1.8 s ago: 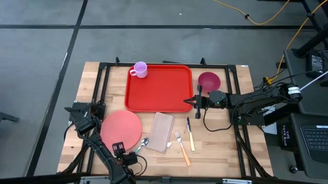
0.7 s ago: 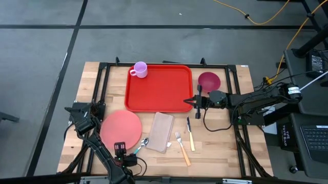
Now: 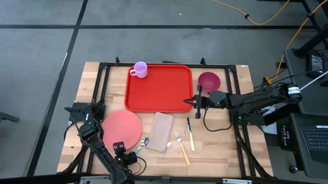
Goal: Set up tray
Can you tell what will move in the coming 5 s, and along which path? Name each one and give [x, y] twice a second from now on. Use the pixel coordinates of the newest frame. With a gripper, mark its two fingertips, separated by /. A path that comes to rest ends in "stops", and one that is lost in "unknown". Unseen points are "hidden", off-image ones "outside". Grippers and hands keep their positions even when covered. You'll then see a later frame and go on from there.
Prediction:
pink plate: [121, 131] [121, 131] [121, 131] [121, 130] [122, 132] [129, 137] [135, 139] [142, 138] [146, 137] [148, 120] [142, 103]
robot's left gripper: [122, 147]/[123, 152] [122, 148]/[122, 152] [121, 147]/[122, 151] [120, 146]/[121, 147] [122, 150]/[122, 150] [126, 156]/[126, 156] [130, 155]/[130, 155] [134, 152]/[134, 152] [136, 151]/[136, 151] [136, 133]/[136, 133] [130, 116]/[130, 116]

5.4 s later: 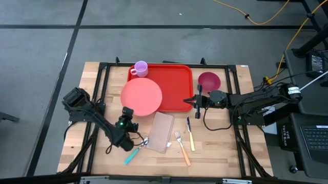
robot's left gripper: [132, 110]/[132, 110] [134, 110]/[134, 110] [136, 107]/[136, 107] [136, 105]/[136, 105] [137, 107]/[137, 107] [137, 106]/[137, 107] [139, 107]/[138, 109] [139, 107]/[138, 109] [139, 107]/[139, 109] [137, 111]/[137, 111] [139, 113]/[139, 114]
robot's right gripper: [183, 101]/[183, 100] [184, 102]/[184, 101] [184, 102]/[184, 101] [184, 102]/[184, 101] [184, 102]/[184, 101] [184, 102]/[184, 101] [184, 102]/[184, 101] [183, 102]/[184, 101] [183, 103]/[183, 102] [184, 100]/[184, 99] [188, 94]/[188, 93]

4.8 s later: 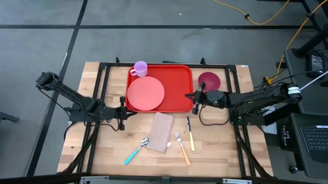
robot's left gripper: [137, 113]/[137, 113] [139, 113]/[139, 113] [140, 111]/[140, 111] [140, 110]/[140, 110] stops
robot's right gripper: [185, 95]/[185, 94] [195, 94]/[196, 93] [202, 93]/[203, 92] [208, 82]/[211, 80] [214, 78]/[218, 77] [215, 78]/[219, 77] [215, 78]/[219, 77] [216, 77]/[220, 77] [216, 78]/[220, 78] [220, 82]/[224, 82] [217, 82]/[222, 82]

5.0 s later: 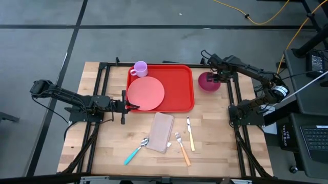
magenta bowl: [209, 82] [209, 83] [209, 83] [208, 85] [203, 83] [195, 79] [186, 80] [175, 85] [163, 86] [158, 88] [155, 90]
robot's left gripper: [140, 107]/[140, 107] [140, 108]/[140, 108] [140, 108]/[140, 108] [140, 108]/[140, 108] [140, 108]/[140, 108] [140, 105]/[140, 106] [140, 103]/[140, 103] [139, 102]/[139, 102] [139, 100]/[139, 100] [139, 100]/[139, 100] [139, 96]/[139, 97]
robot's right gripper: [217, 82]/[222, 82] [218, 88]/[222, 88] [215, 90]/[219, 90] [216, 87]/[218, 87] [213, 82]/[213, 82] [206, 74]/[206, 74] [191, 75]/[191, 75] [179, 83]/[179, 83] [167, 80]/[168, 80] [158, 81]/[158, 81] [157, 84]/[157, 84]

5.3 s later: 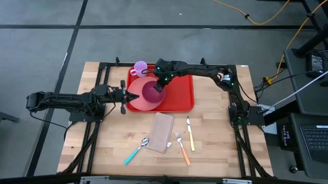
robot's left gripper: [139, 96]/[139, 96] [139, 96]/[139, 96] [139, 96]/[139, 96] [139, 96]/[139, 96] [139, 96]/[139, 96] [140, 98]/[140, 98] [140, 100]/[140, 100] [144, 101]/[144, 101] [152, 106]/[152, 107] [151, 104]/[151, 108] [148, 102]/[148, 107]
robot's right gripper: [157, 86]/[158, 86] [157, 87]/[157, 86] [156, 86]/[157, 85] [152, 85]/[153, 82] [151, 82]/[153, 79] [151, 73]/[151, 73] [154, 78]/[154, 77] [169, 85]/[169, 84] [171, 87]/[171, 86] stops

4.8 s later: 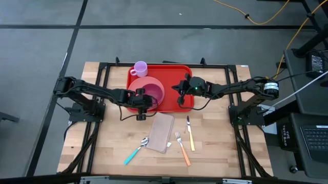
magenta bowl: [151, 95] [149, 94] [147, 93] [146, 91] stops
robot's left gripper: [149, 103]/[149, 108] [146, 102]/[146, 107] [144, 104]/[144, 105] [144, 104]/[144, 105] [144, 101]/[144, 102] [144, 102]/[144, 102] [144, 99]/[143, 102] [144, 97]/[143, 102] [144, 95]/[143, 101] [142, 98]/[142, 100] [141, 107]/[141, 107]
robot's right gripper: [172, 87]/[172, 87] [172, 87]/[172, 87] [172, 87]/[172, 87] [172, 87]/[172, 87] [172, 87]/[172, 87] [172, 87]/[172, 87] [172, 87]/[172, 87] [172, 87]/[172, 87] [172, 88]/[172, 87] [169, 90]/[169, 90] [167, 106]/[167, 105]

